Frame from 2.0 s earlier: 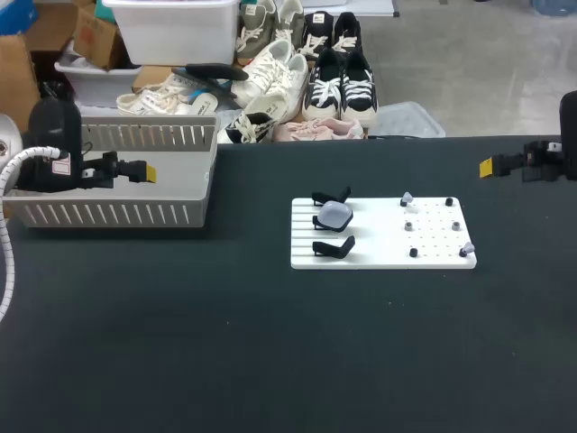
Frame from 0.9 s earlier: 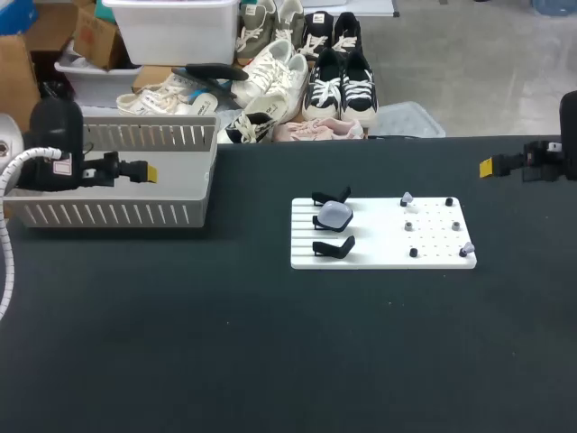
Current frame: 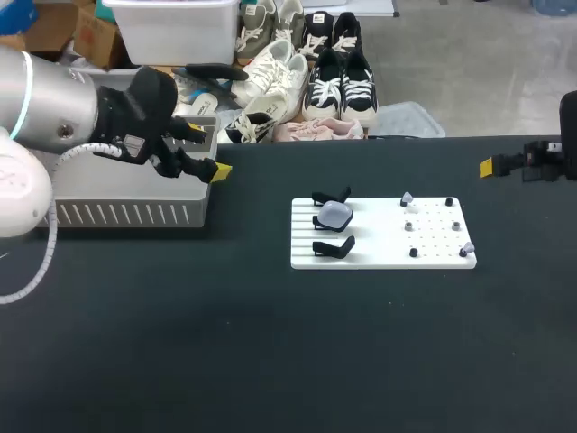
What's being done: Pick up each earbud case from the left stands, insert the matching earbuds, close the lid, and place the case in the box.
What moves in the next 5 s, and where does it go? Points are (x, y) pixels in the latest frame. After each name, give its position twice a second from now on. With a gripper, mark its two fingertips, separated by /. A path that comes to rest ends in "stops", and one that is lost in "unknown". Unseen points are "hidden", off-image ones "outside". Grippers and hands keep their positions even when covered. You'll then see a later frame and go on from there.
robot's left gripper: (202, 138)/(225, 172) (237, 154)/(242, 192) (265, 176)/(266, 213) (279, 184)/(280, 215) (296, 192)/(295, 224) (306, 198)/(305, 225) (316, 202)/(315, 225) (324, 201)/(324, 221) (327, 204)/(327, 223) (328, 207)/(329, 224) (328, 208)/(329, 223)

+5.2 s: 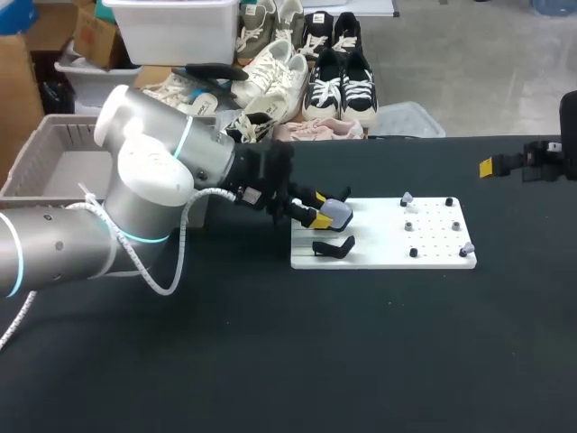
lavender earbud case: (334, 214) (332, 202) (329, 191) (331, 196) (332, 203) (334, 205) (345, 209) (359, 215) (361, 215) (364, 217) (367, 217)
robot's left gripper: (328, 208)/(328, 223) (325, 209)/(325, 218) (321, 189)/(320, 199) (327, 195)/(325, 207) (326, 205)/(326, 217) (325, 205)/(326, 217) (339, 212)/(340, 224) (354, 216)/(354, 228) (355, 214)/(356, 226) (359, 218)/(359, 230) (362, 218)/(363, 230)
robot's right gripper: (484, 171)/(523, 174) (484, 171)/(523, 174) (484, 171)/(523, 174) (484, 171)/(523, 174) (484, 171)/(523, 174) (484, 171)/(523, 174) (484, 171)/(523, 174) (474, 175)/(512, 172) (441, 188)/(477, 170) (420, 217)/(454, 193) (403, 232)/(436, 209)

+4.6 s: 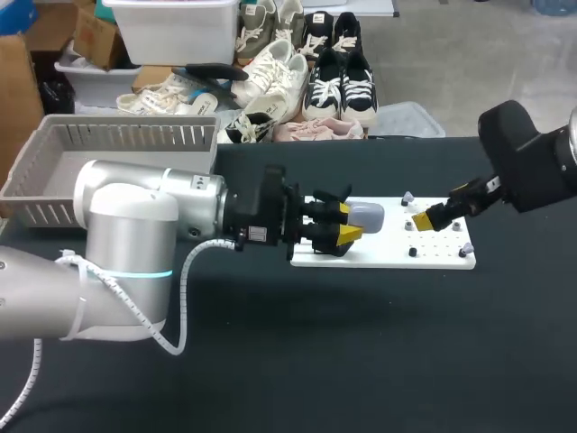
robot's right gripper: (419, 221)/(451, 198) (398, 232)/(431, 210) (383, 228)/(418, 207) (378, 228)/(413, 208) (375, 226)/(411, 206) (373, 225)/(409, 205) (372, 221)/(408, 200) (371, 199)/(407, 177) (405, 172)/(444, 147) (441, 200)/(487, 174) (455, 223)/(502, 195)

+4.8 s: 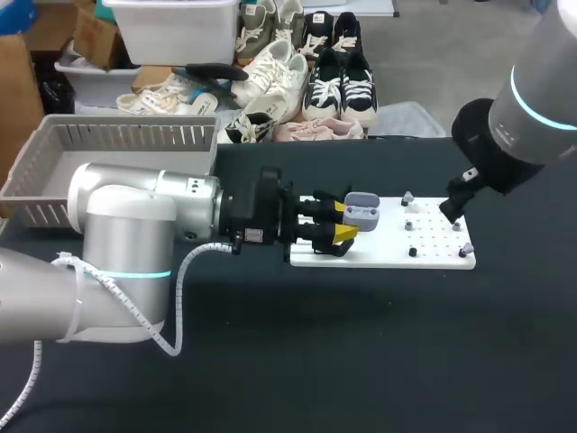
robot's right gripper: (452, 216)/(499, 189) (455, 234)/(499, 208) (458, 243)/(486, 227) (459, 251)/(485, 238) (463, 253)/(485, 241) (462, 253)/(481, 244) (464, 254)/(480, 246) (464, 255)/(478, 247) (466, 254)/(476, 249) (468, 253)/(475, 249) (470, 247)/(477, 243)

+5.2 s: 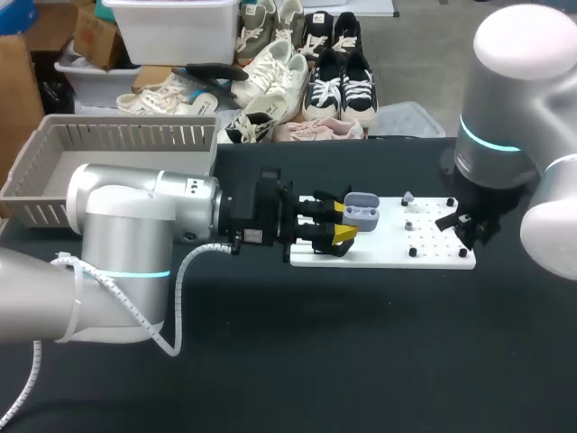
lavender earbud: hidden (466, 240) (466, 238) (467, 236) (467, 235) (461, 223) (462, 198) (401, 190) (386, 198) (376, 201) (371, 201)
robot's right gripper: (471, 244)/(479, 240) (461, 246)/(471, 243) (463, 246)/(472, 243) (460, 237)/(470, 236) (464, 238)/(474, 239) (459, 229)/(469, 230) (461, 202)/(472, 204) (399, 193)/(411, 194) (376, 205)/(387, 207) (372, 204)/(382, 206) (371, 201)/(381, 203)

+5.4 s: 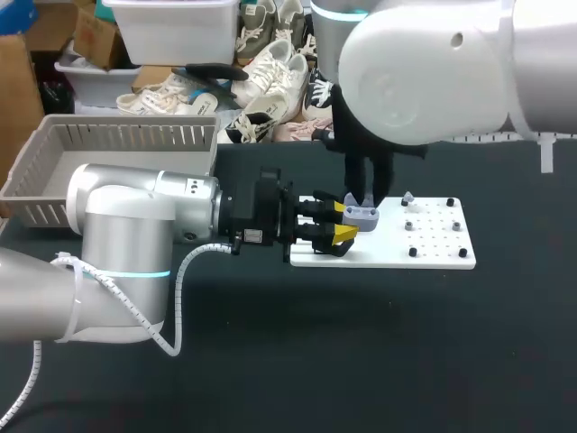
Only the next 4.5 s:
robot's right gripper: (367, 201)/(377, 203) (366, 206)/(376, 208) (366, 209)/(376, 211) (367, 211)/(376, 213) (367, 212)/(377, 215) (365, 214)/(378, 217) (369, 187)/(395, 195) (401, 158)/(433, 166) (405, 164)/(432, 169) (401, 173)/(437, 185)

